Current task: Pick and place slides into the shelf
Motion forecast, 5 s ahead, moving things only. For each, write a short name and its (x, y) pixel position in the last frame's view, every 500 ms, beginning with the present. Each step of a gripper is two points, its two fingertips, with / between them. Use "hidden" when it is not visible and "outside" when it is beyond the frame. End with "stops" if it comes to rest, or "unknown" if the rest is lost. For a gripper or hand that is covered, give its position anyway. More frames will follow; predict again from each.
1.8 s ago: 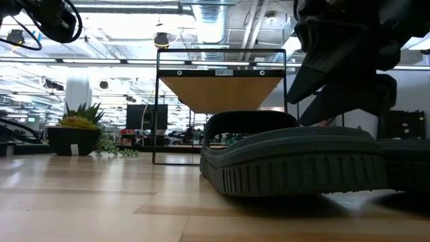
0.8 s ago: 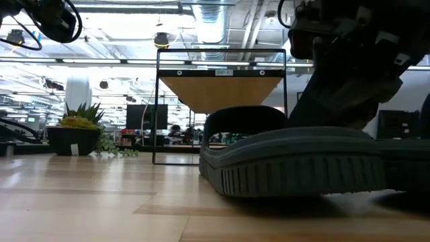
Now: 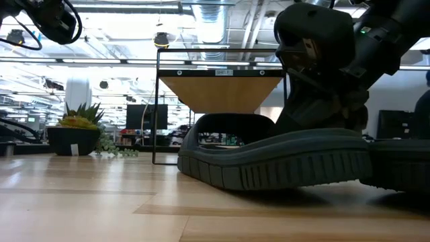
black slide sandal: (274, 155) (268, 107) (262, 59) (259, 30) hidden (281, 0) (273, 35) (257, 48) (237, 56) (221, 65) (219, 68)
robot's left gripper: outside outside outside outside outside outside (98, 12)/outside (101, 17)/outside stops
robot's right gripper: (274, 141)/(275, 141) (280, 133)/(280, 133) (267, 88)/(267, 88) (255, 8)/(255, 8) outside outside (271, 34)/(271, 34) (254, 52)/(254, 52) (233, 51)/(233, 51) (225, 68)/(225, 68) (223, 68)/(223, 68)

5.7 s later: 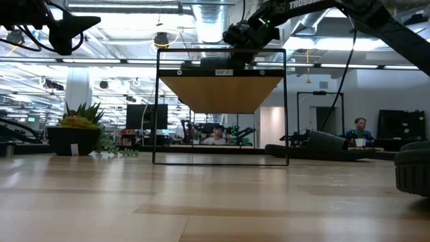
black slide sandal: (219, 71) hidden hidden (218, 91) stops
robot's right gripper: (224, 70)/(224, 70) (220, 87)/(220, 87) (219, 89)/(219, 89) (218, 89)/(218, 89) (215, 87)/(214, 88) (218, 88)/(217, 90) (221, 88)/(220, 90) (221, 88)/(220, 90) (223, 89)/(222, 91) (230, 74)/(229, 76) outside

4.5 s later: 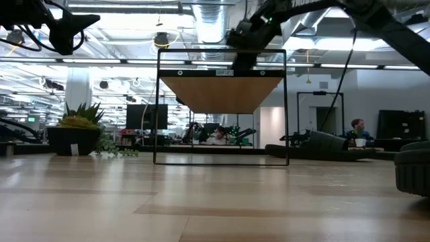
robot's left gripper: (100, 18)/outside (100, 18)/outside (100, 18)/outside (101, 21)/outside (102, 21)/outside (101, 21)/outside (101, 20)/outside (101, 23)/outside (101, 28)/(92, 6) (101, 30)/(92, 9) (101, 31)/(92, 9)
robot's right gripper: (230, 74)/(229, 76) outside outside outside outside outside outside outside outside (300, 19)/(300, 19) (330, 58)/(330, 58)

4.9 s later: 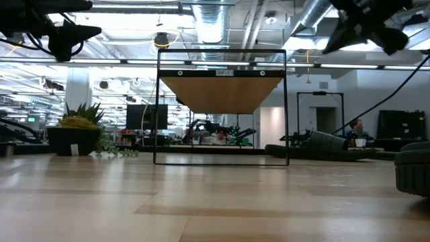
robot's right gripper: (324, 52)/(324, 52) (336, 67)/(336, 67) (367, 98)/(372, 98) (349, 99)/(352, 100) outside (343, 30)/(344, 32) (337, 81)/(337, 82) (349, 113)/(352, 116) (354, 120)/(361, 125) (364, 131)/(377, 140) (368, 141)/(384, 150)

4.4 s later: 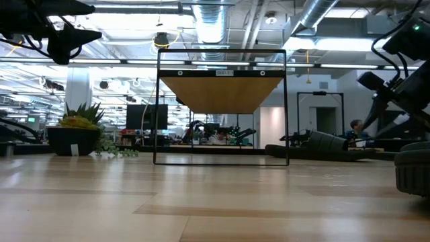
black slide sandal: (320, 149) (319, 149) (318, 149) (317, 149) (319, 144) (321, 139) (327, 123) (335, 99) (328, 61) (298, 13) (279, 18)
robot's right gripper: (364, 130)/(374, 137) (367, 139)/(384, 148) (364, 147)/(381, 155) (362, 161)/(374, 165) (375, 157)/(376, 157) (372, 131)/(372, 131) (372, 121)/(372, 121) (379, 84)/(379, 84) (370, 48)/(370, 49) (332, 19)/(332, 19) (294, 25)/(294, 25)

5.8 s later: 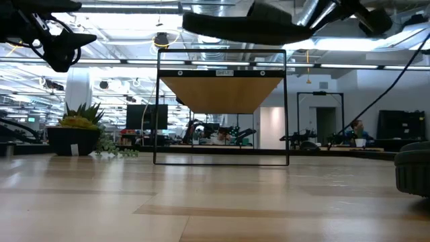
black slide sandal: (249, 26) (238, 35) (234, 47) (234, 49) (234, 56) (234, 58) (233, 59) (232, 61) (232, 61) (233, 62) (234, 65)
robot's left gripper: (95, 38)/(81, 11) (91, 35)/(72, 6) (88, 33)/(67, 2) stops
robot's right gripper: (305, 36)/(305, 36) (301, 46)/(301, 46) (296, 53)/(296, 53) (296, 54)/(296, 54) (298, 60)/(298, 60) (298, 59)/(299, 60) (300, 61)/(301, 61) (296, 61)/(303, 65) (298, 61)/(304, 65) (298, 61)/(304, 65) (293, 58)/(308, 67)

